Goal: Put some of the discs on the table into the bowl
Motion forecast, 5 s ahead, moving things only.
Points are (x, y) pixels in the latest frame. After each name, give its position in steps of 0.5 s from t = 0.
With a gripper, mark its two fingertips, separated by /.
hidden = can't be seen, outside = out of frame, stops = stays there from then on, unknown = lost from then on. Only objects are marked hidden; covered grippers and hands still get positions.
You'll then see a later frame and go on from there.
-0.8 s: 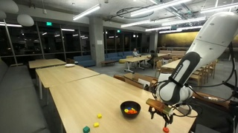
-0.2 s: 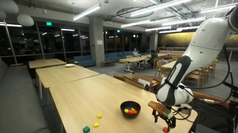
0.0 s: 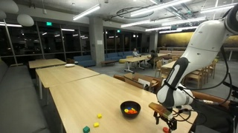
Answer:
red disc: (166, 130) (166, 130) (166, 130) (166, 130) (166, 130) (166, 130) (165, 129) (165, 127) (165, 124) (161, 117) (150, 105)
gripper: (169, 132)/(158, 125) outside/(160, 127) outside/(161, 127) outside/(160, 126) outside/(160, 125) outside/(161, 125) (168, 132)/(162, 126) (167, 131)/(162, 126) (168, 127)/(163, 122) (166, 121)/(161, 117) (152, 106)/(148, 104)

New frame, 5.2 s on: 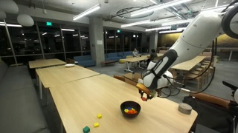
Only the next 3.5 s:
red disc: (144, 99) (132, 93) (130, 94) (129, 96) (130, 102) (130, 112) stops
gripper: (146, 100)/(142, 98) (134, 94)/(129, 92) (133, 96)/(128, 94) (132, 97)/(127, 96) (134, 100)/(128, 99) (139, 100)/(128, 98) (151, 92)/(139, 95) (167, 89)/(155, 94)

